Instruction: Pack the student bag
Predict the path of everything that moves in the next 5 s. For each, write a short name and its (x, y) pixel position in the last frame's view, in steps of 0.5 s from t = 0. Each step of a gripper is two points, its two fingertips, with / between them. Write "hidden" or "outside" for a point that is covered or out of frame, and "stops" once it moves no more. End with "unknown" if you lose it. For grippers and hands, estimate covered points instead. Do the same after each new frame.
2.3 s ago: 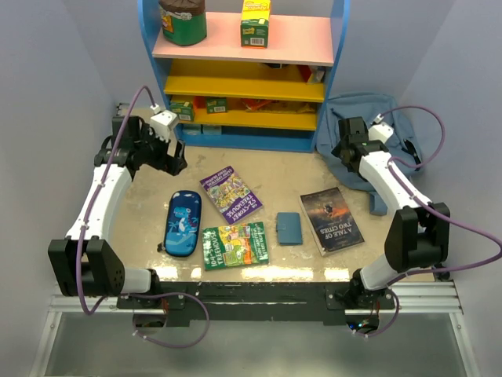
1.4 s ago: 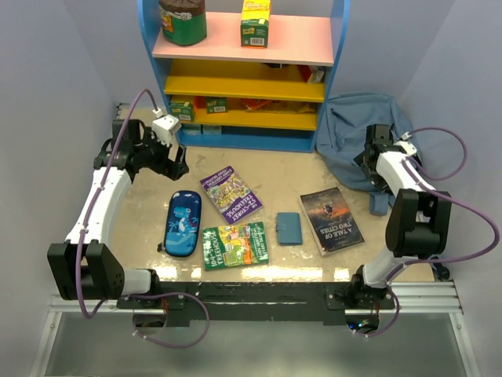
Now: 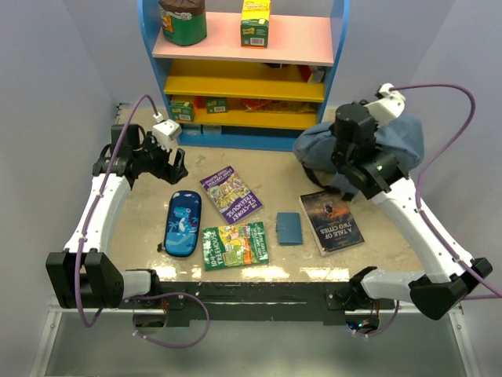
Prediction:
blue-grey backpack: (358, 146) (284, 129) (232, 163) (226, 197) (236, 202) (238, 204) (237, 206) (234, 211) (232, 216) stops
robot's left gripper: (169, 161)/(187, 173) (162, 160)/(185, 171) (110, 155)/(138, 153) (162, 164)/(183, 176) (192, 162)/(209, 179) (187, 164)/(202, 176) (195, 175)/(195, 175) (186, 188)/(186, 188) (184, 194)/(184, 194) stops
robot's right gripper: (348, 113)/(348, 114) (274, 91)/(275, 91) (221, 156)/(222, 155) (259, 236)/(285, 229) (262, 227)/(288, 222) (276, 209)/(304, 208) (250, 193)/(273, 192) (235, 196)/(252, 195) (247, 209)/(258, 208) (231, 200)/(248, 200) (247, 212)/(249, 212)

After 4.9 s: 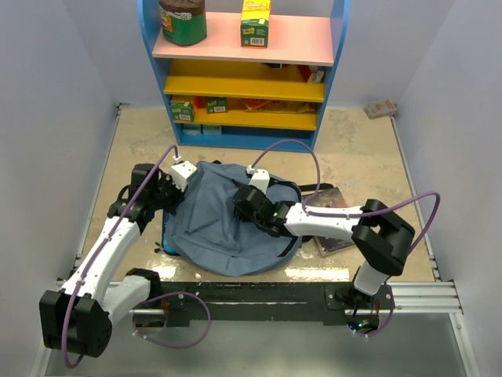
robot's left gripper: (183, 197)/(183, 197) (174, 193)/(183, 200) (183, 155)/(200, 172) (220, 166)/(231, 183) (223, 171)/(233, 188) (229, 169)/(236, 191) (236, 183)/(236, 183) (234, 184)/(234, 184) (233, 188)/(233, 188) (232, 193)/(232, 193) (232, 193)/(232, 193)
robot's right gripper: (238, 207)/(245, 207) (253, 216)/(253, 216) (238, 200)/(249, 201) (239, 208)/(245, 208) (241, 213)/(244, 213) (241, 213)/(242, 213) (242, 214)/(242, 214) (246, 214)/(246, 214) (244, 210)/(257, 213) (248, 183)/(261, 187) (248, 186)/(255, 188)

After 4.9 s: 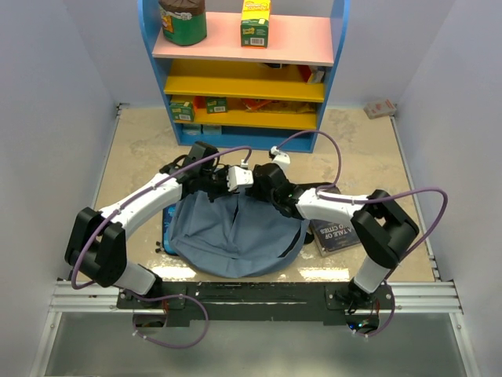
robot's left gripper: (232, 193)/(232, 193) (231, 195)/(231, 195) (232, 195)/(232, 195) (232, 199)/(232, 199) (227, 200)/(227, 200) (216, 223)/(216, 223) (209, 241)/(209, 241) (211, 221)/(212, 226) (201, 211)/(204, 218) (205, 197)/(214, 208) (207, 195)/(219, 207)
robot's right gripper: (247, 187)/(259, 189) (253, 187)/(253, 187) (250, 181)/(264, 185) (258, 181)/(258, 181) (260, 179)/(260, 179) (265, 175)/(265, 175) (261, 171)/(269, 174) (229, 186)/(249, 188) (235, 199)/(242, 199) (242, 207)/(248, 207) (239, 208)/(246, 208)

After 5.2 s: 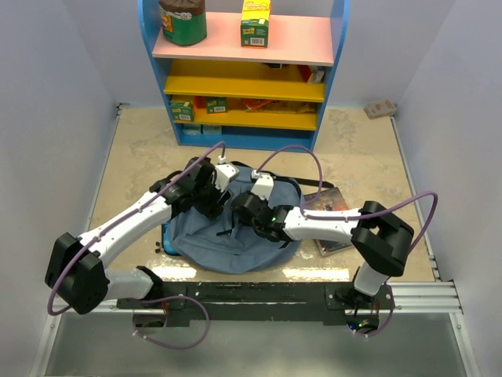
blue-grey backpack: (235, 218) (237, 220) (238, 220) (239, 221) (239, 221) (240, 221) (241, 222) (239, 220) (236, 216) (230, 214) (224, 211)
robot's left gripper: (207, 199)/(221, 212) (213, 198)/(231, 214) (219, 201)/(236, 216) (228, 192)/(246, 211) (231, 183)/(250, 204) (233, 187)/(251, 209) (231, 187)/(246, 206) (236, 198)/(236, 199) (227, 186)/(227, 186) (221, 183)/(221, 183) (209, 178)/(209, 178)
robot's right gripper: (243, 211)/(243, 211) (248, 216)/(248, 216) (249, 216)/(249, 216) (251, 218)/(251, 218) (252, 219)/(252, 219) (251, 219)/(251, 219) (252, 220)/(252, 220) (251, 220)/(251, 220) (248, 211)/(249, 212) (254, 201)/(268, 203) (277, 222)/(292, 225)

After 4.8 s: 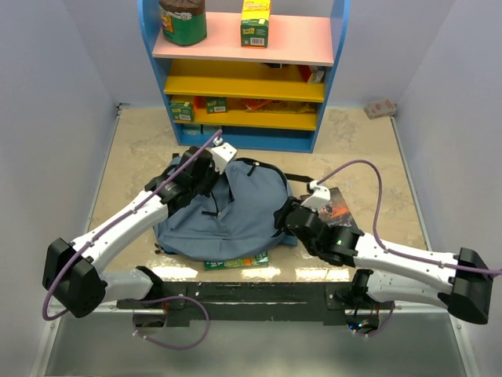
blue-grey backpack: (224, 210) (224, 211) (225, 211) (224, 211) (217, 207) (214, 206) (214, 207) (214, 207) stops
small teal wallet: (288, 231) hidden hidden hidden (289, 232) (288, 232) (282, 230) (290, 219) (253, 170) (231, 170) (218, 174)
robot's left gripper: (209, 178)/(209, 178) (209, 177)/(209, 177) (209, 179)/(209, 179) (206, 177)/(206, 177) (193, 172)/(193, 172) (193, 173)/(193, 173) (194, 174)/(194, 174) (196, 175)/(196, 175) (201, 177)/(201, 177) stops
robot's right gripper: (275, 213)/(289, 216) (278, 234)/(295, 238) (283, 234)/(300, 240) (284, 232)/(303, 239) (292, 228)/(312, 236) (284, 233)/(306, 242) (286, 231)/(289, 232) (298, 221)/(299, 221) (262, 172)/(262, 172) (230, 181)/(230, 181) (220, 172)/(220, 172)

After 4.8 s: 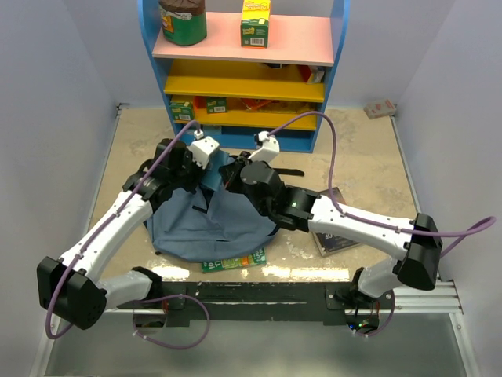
blue-grey backpack: (214, 210) (215, 211) (215, 213) (214, 214) (216, 218) (218, 218) (219, 218) (220, 218) stops
small teal wallet: (217, 170) (220, 182) (220, 192) (212, 197) (216, 203) hidden hidden hidden hidden hidden hidden
robot's left gripper: (201, 177)/(201, 177) (201, 178)/(201, 178) (202, 180)/(202, 180) (203, 183)/(203, 183) (209, 186)/(209, 186) (213, 187)/(213, 187) (207, 179)/(215, 189) (204, 182)/(210, 205) (201, 204)/(200, 225) (207, 213)/(204, 230) (204, 220)/(203, 225)
robot's right gripper: (222, 169)/(222, 169) (224, 183)/(225, 183) (228, 192)/(229, 192) (219, 197)/(219, 197) (227, 205)/(227, 205) (205, 204)/(205, 204) (212, 196)/(231, 194) (221, 223)/(238, 218) (220, 226)/(237, 221) (223, 226)/(238, 222) (228, 225)/(241, 222)

